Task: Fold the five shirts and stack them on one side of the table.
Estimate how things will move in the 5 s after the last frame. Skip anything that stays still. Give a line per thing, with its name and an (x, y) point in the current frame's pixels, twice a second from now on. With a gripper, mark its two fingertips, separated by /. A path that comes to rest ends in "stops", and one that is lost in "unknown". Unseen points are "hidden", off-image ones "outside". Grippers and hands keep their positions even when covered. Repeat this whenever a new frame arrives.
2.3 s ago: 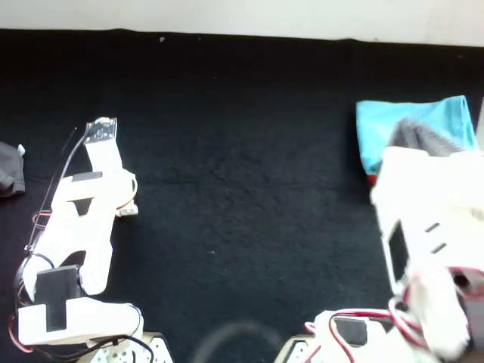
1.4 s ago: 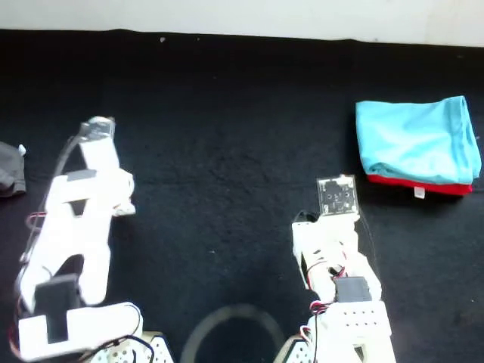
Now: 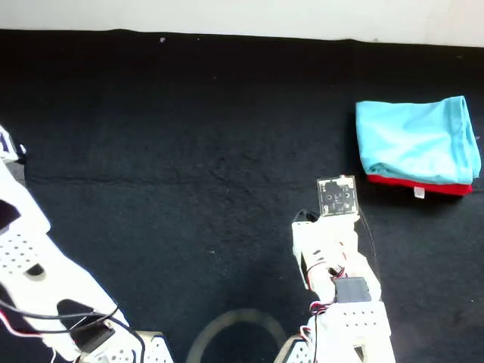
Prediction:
gray printed T-shirt: (11, 170) hidden hidden hidden (83, 174) (83, 174) (83, 174) (83, 174) (80, 173) (61, 180) (40, 199)
left gripper: outside outside (29, 144)/(4, 151) (118, 112)/(94, 112) (164, 93)/(137, 89) (167, 119)/(133, 114) (182, 157)/(151, 153) (164, 163)/(151, 160) (151, 161)/(145, 159) (78, 155)/(72, 154) outside
right gripper: (305, 216)/(313, 215) (305, 216)/(313, 215) (305, 216)/(313, 215) (305, 216)/(313, 215) (305, 216)/(313, 215) (305, 216)/(313, 215) (305, 216)/(313, 215) (305, 216)/(313, 215) (305, 216)/(313, 215) (292, 196)/(301, 194) (220, 172)/(227, 169)

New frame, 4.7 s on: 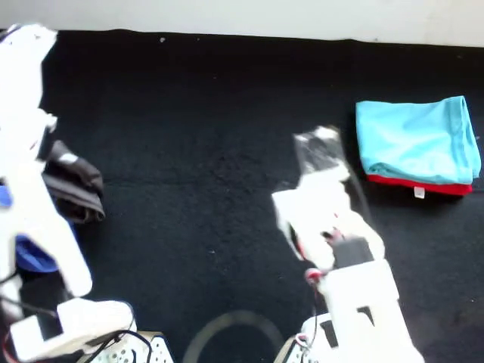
gray printed T-shirt: (51, 184) (32, 209) (23, 218) (34, 202) (99, 166) (182, 141) (174, 162) (166, 170) (166, 170) (167, 168) (168, 165)
royal blue shirt: (34, 228) (34, 234) (33, 238) (34, 238) (33, 237) stops
left gripper: (42, 153)/(36, 151) outside outside outside (117, 92)/(109, 89) (167, 73)/(159, 69) (90, 136)/(83, 133) (43, 175)/(37, 174) (42, 170)/(36, 169) (45, 168)/(39, 167) (48, 167)/(42, 166)
right gripper: (286, 186)/(295, 184) (175, 163)/(182, 159) (79, 195)/(85, 189) (160, 142)/(169, 137) (283, 95)/(293, 95) (325, 94)/(338, 95) (322, 101)/(335, 104) (278, 95)/(295, 95) (215, 186)/(229, 177) (215, 179)/(227, 171) (232, 147)/(239, 143)

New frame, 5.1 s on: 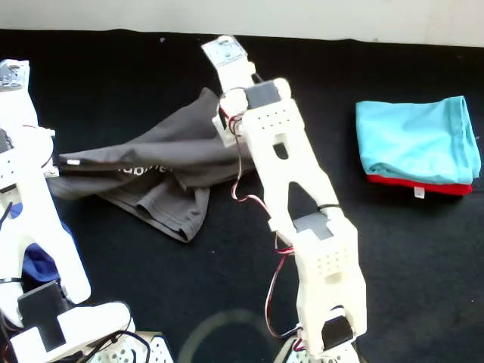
gray printed T-shirt: (168, 164) (171, 166) (171, 166) (169, 165) (169, 163) (173, 154) (187, 141) (201, 127) (209, 165) (212, 186) (221, 194)
left gripper: (48, 166)/(42, 166) (48, 168)/(42, 167) (48, 168)/(42, 167) (49, 169)/(43, 168) (57, 159)/(51, 158) (65, 127)/(58, 126) (62, 90)/(54, 89) (60, 53)/(51, 51) (104, 135)/(97, 133) (116, 190)/(110, 188) (118, 208)/(112, 206)
right gripper: (235, 141)/(242, 138) (185, 192)/(203, 181) (190, 199)/(201, 190) (210, 182)/(216, 178) (222, 157)/(229, 153) (249, 113)/(257, 109) (284, 83)/(293, 79) (318, 53)/(329, 50) (286, 107)/(294, 104) (287, 185)/(295, 182) (263, 250)/(278, 242)

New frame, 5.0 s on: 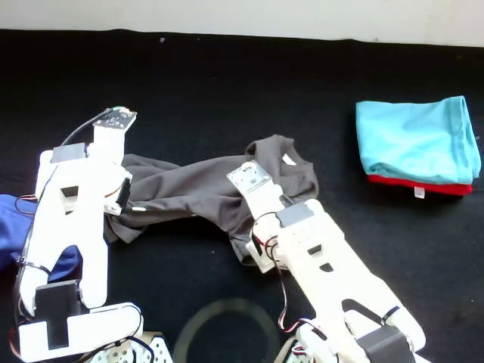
gray printed T-shirt: (221, 194) (222, 195) (223, 196) (223, 197) (223, 197) (222, 195) (220, 189) (226, 184) (236, 165) (243, 151) (249, 146)
left gripper: (118, 208)/(112, 206) (118, 207)/(112, 206) (117, 207)/(111, 205) (117, 206)/(111, 204) (116, 204)/(110, 203) (114, 200)/(108, 198) (116, 196)/(110, 194) (135, 191)/(129, 188) (129, 153)/(122, 150) (106, 119)/(97, 116) (83, 99)/(72, 96)
right gripper: (263, 250)/(278, 242) (264, 245)/(284, 235) (265, 240)/(289, 228) (269, 249)/(291, 238) (276, 259)/(290, 252) (284, 255)/(291, 252) (299, 212)/(307, 209) (322, 158)/(330, 155) (348, 97)/(358, 95) (374, 54)/(391, 49) (396, 34)/(425, 23)

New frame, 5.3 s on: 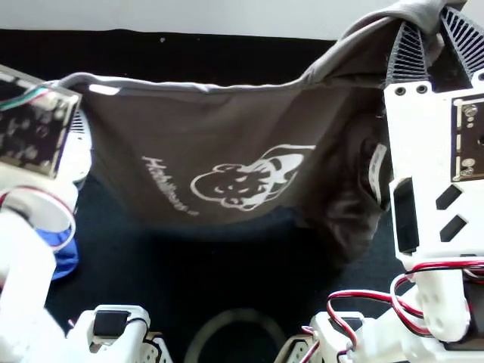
gray printed T-shirt: (253, 144) (249, 185) (244, 212) (233, 183) (227, 163) (228, 167) (230, 178) (231, 184) (236, 192) (243, 201) (246, 205)
left gripper: (70, 86)/(57, 85) (34, 116)/(26, 117) (17, 134)/(11, 136) (74, 99)/(67, 99) (113, 74)/(106, 72) (131, 85)/(124, 83) (132, 117)/(126, 114) (127, 140)/(121, 138) (134, 175)/(128, 172) (145, 213)/(139, 210) (154, 242)/(143, 236)
right gripper: (409, 21)/(445, 8) (446, 82)/(467, 75) (458, 120)/(467, 119) (371, 73)/(380, 70) (314, 48)/(323, 45) (304, 71)/(311, 69) (305, 88)/(312, 86) (313, 90)/(320, 88) (323, 137)/(330, 135) (334, 195)/(341, 193) (337, 236)/(348, 232)

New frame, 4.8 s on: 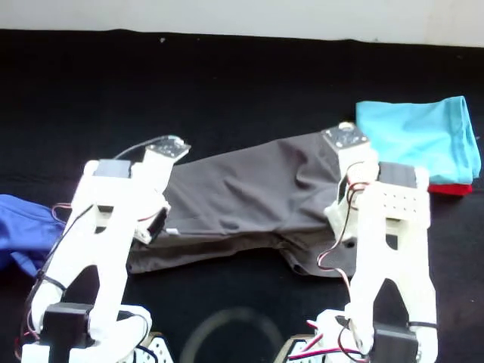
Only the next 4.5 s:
gray printed T-shirt: (247, 206) (246, 205) (245, 205) (242, 204) (233, 200) (225, 190) stops
left gripper: (151, 236)/(145, 233) (158, 250)/(139, 240) (156, 239)/(133, 229) (148, 211)/(128, 205) (136, 185)/(127, 181) (120, 161)/(114, 161) (102, 145)/(91, 145) (92, 141)/(75, 141) (112, 183)/(95, 181) (132, 225)/(115, 222)
right gripper: (341, 231)/(348, 228) (331, 243)/(349, 238) (322, 226)/(345, 220) (315, 189)/(337, 185) (308, 162)/(319, 160) (304, 147)/(315, 146) (314, 123)/(331, 121) (322, 113)/(345, 110) (315, 171)/(337, 168) (309, 230)/(330, 226)

